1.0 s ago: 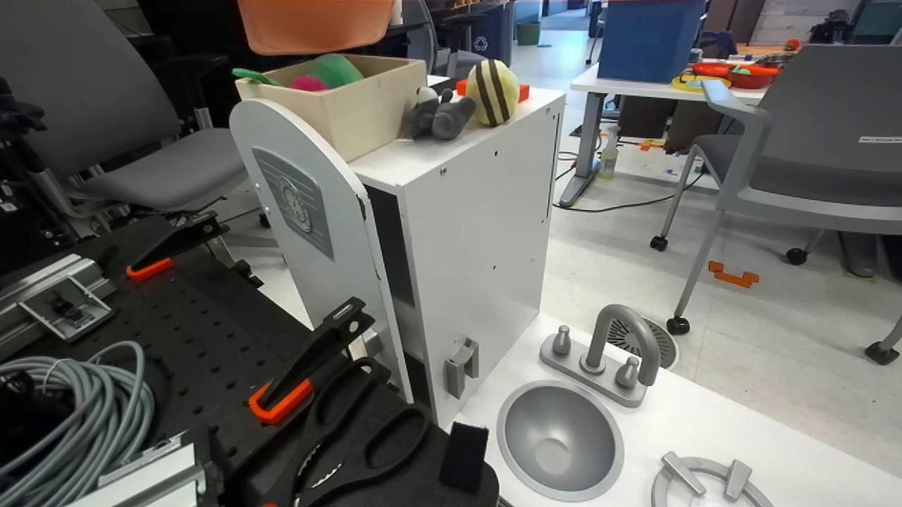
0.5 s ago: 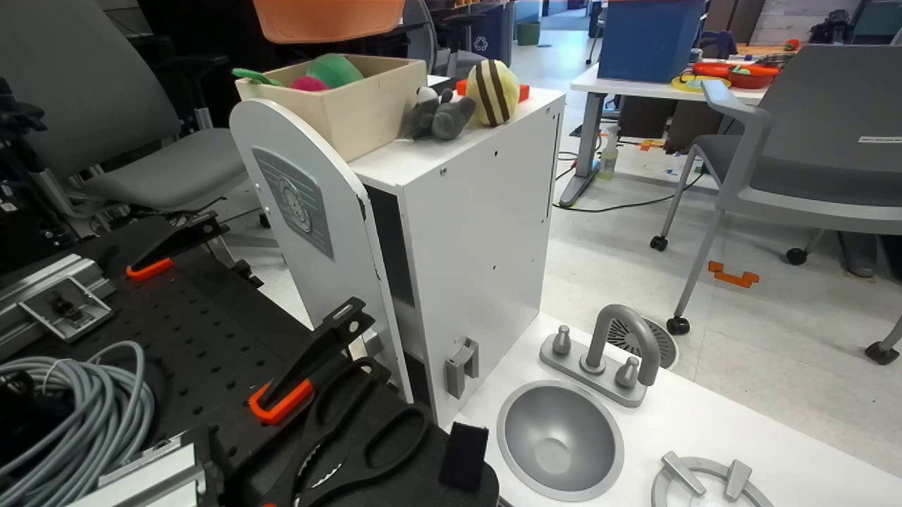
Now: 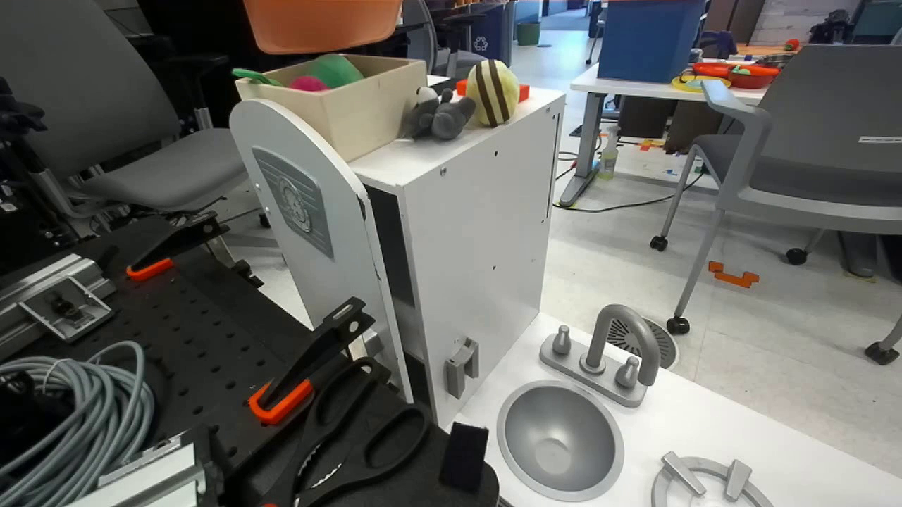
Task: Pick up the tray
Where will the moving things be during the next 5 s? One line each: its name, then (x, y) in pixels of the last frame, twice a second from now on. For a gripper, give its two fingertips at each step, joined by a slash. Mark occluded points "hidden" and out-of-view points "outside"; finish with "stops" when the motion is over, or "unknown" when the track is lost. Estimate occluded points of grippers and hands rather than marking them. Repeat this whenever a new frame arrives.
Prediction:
pink plastic tray: (321, 8) (301, 15) (299, 18) (309, 8) (323, 4) (339, 3) (357, 2) (363, 2) (341, 3) (308, 5) (299, 10)

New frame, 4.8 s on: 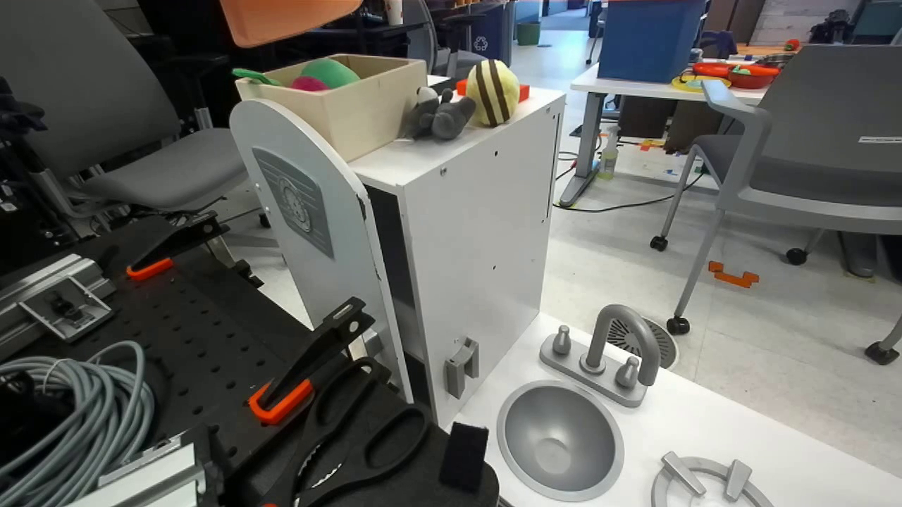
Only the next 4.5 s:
pink plastic tray: (289, 6) (314, 16) (334, 23) (354, 29) (360, 42) (360, 59) (359, 72) stops
black robot gripper: outside outside outside (400, 27)/(395, 16) (413, 33)/(406, 22) (433, 41)/(423, 31) (447, 48)/(435, 38) outside outside outside

